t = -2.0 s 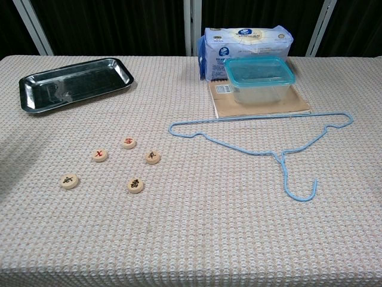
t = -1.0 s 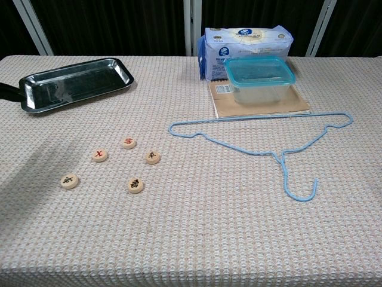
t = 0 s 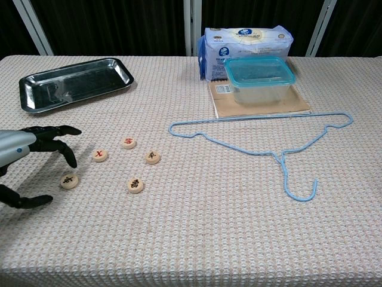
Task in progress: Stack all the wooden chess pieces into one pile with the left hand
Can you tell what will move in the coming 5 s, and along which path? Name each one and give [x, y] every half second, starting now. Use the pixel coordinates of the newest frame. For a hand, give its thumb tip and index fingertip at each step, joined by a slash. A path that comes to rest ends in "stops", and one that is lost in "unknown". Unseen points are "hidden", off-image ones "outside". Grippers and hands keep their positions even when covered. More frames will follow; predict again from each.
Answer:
wooden chess piece with black cross-like character: [69, 181] [69, 181] [69, 181] [66, 181] [83, 157] [95, 154] stops
left robot hand: [51, 198]/[74, 166] [59, 195]/[76, 171] [64, 193]/[78, 175] [64, 190]/[73, 173] [81, 166]/[90, 150] [93, 162]/[101, 147] [97, 160]/[105, 145] [97, 159]/[109, 140] [96, 160]/[111, 138] [90, 162]/[103, 142] [87, 163]/[98, 145]

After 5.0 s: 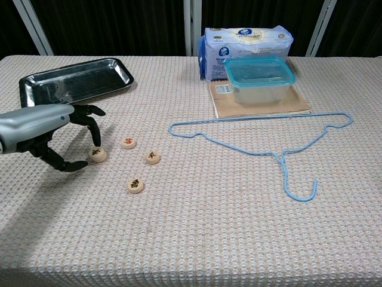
wooden chess piece with red character: [129, 143] [129, 143] [129, 143] [129, 143] [129, 143] [129, 143] [129, 143] [129, 141] [119, 138] [100, 141] [96, 147]
left robot hand: [87, 163]/[98, 145] [88, 159]/[102, 138] [92, 158]/[105, 136] [101, 149]/[117, 124] [118, 149]/[132, 126] [128, 149]/[138, 131] [127, 150]/[134, 136] [127, 147]/[132, 135] [117, 144]/[123, 131] [97, 148]/[104, 134] [94, 153]/[100, 140]

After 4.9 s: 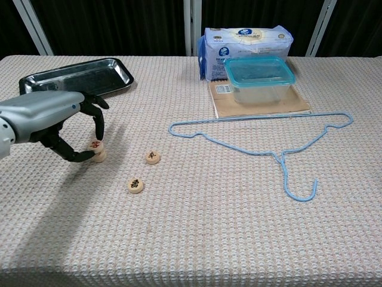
left robot hand: [93, 153]/[100, 139] [96, 155]/[103, 141] [94, 156]/[102, 141] [94, 156]/[106, 136] [90, 158]/[104, 137] [91, 157]/[106, 135] [104, 157]/[121, 131] [132, 161]/[148, 136] [146, 165]/[157, 146] [150, 166]/[160, 149] [152, 165]/[160, 151]

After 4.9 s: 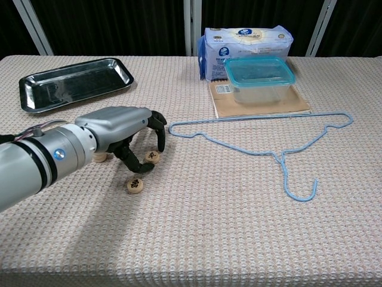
wooden chess piece with black soldier character: [152, 157] [152, 157] [151, 150] [109, 133] [93, 140] [96, 142] [97, 144] [97, 144] [97, 144] [97, 144] hidden
left robot hand: [153, 165]/[161, 150] [151, 165]/[157, 152] [151, 158]/[157, 145] [109, 141]/[115, 127] [93, 148]/[99, 135] [96, 150]/[102, 137] [97, 152]/[103, 138] [96, 150]/[105, 134] [102, 158]/[116, 138] [118, 183]/[134, 160] [127, 194]/[141, 176]

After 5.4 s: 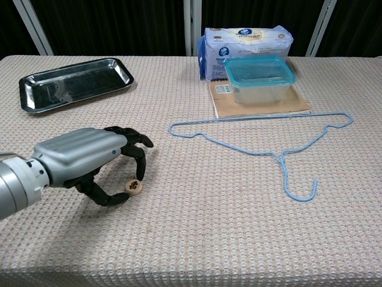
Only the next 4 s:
wooden chess piece with dense black character: [134, 187] [134, 188] [116, 152] [103, 138] [99, 138] stops
left robot hand: [128, 196]/[140, 179] [130, 196]/[138, 181] [111, 161]/[121, 145] [99, 145]/[107, 131] [96, 146]/[103, 132] [94, 148]/[101, 134] [90, 146]/[104, 127] outside outside

